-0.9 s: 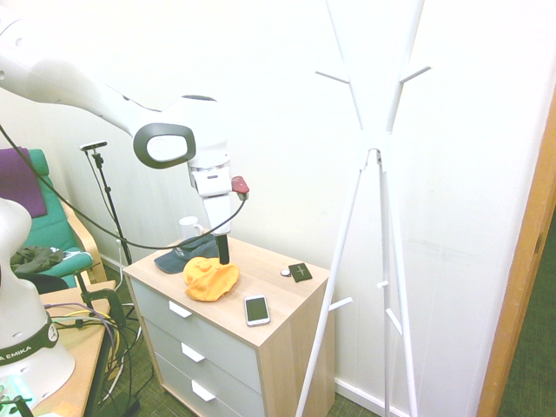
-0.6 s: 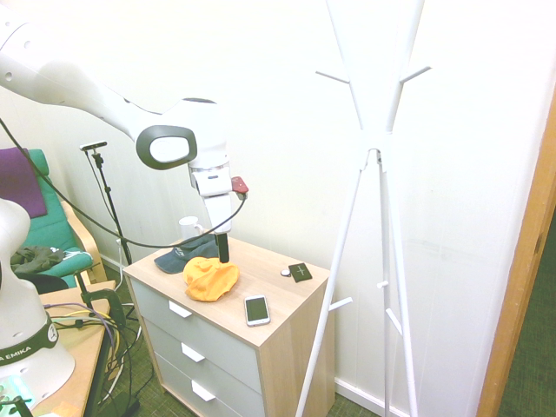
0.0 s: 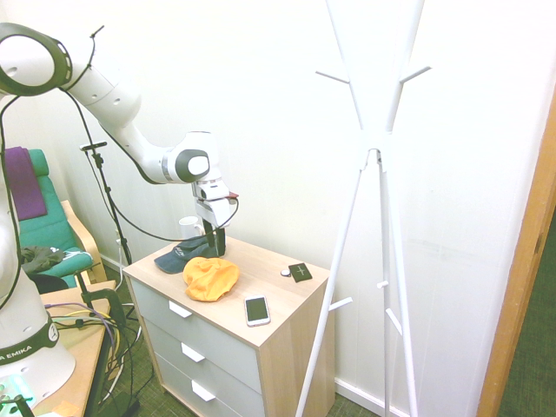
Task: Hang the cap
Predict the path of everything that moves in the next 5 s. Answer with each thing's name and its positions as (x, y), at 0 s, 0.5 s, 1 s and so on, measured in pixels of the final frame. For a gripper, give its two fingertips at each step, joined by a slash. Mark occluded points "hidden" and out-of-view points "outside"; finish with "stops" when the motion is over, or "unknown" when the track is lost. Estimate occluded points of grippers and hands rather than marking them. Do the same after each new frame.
gripper: (223, 253)/(213, 246) (219, 266)/(207, 260) (217, 271)/(205, 265) (217, 271)/(205, 266) (213, 271)/(205, 267) (209, 269)/(207, 268) (209, 268)/(209, 268) (210, 268)/(208, 268) (212, 270)/(206, 267) (216, 276)/(205, 270) (217, 276)/(205, 270)

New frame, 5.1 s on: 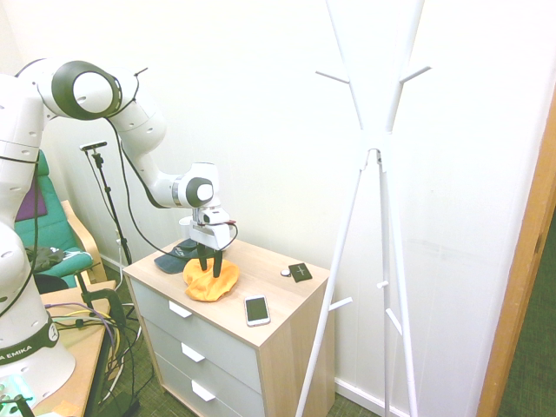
yellow cap: (210, 279) (211, 279) (212, 280) (217, 274) (234, 226) (254, 145) (265, 64) (304, 72) (319, 104) (324, 121) (321, 129)
gripper: (217, 276)/(205, 270) (217, 276)/(206, 270) (214, 275)/(208, 273) (213, 271)/(213, 271) (227, 210)/(227, 210) (248, 109)/(248, 109) (250, 10)/(250, 10) (294, 25)/(294, 25) (307, 78)/(307, 78) (306, 77)/(305, 82) (302, 70)/(301, 91)

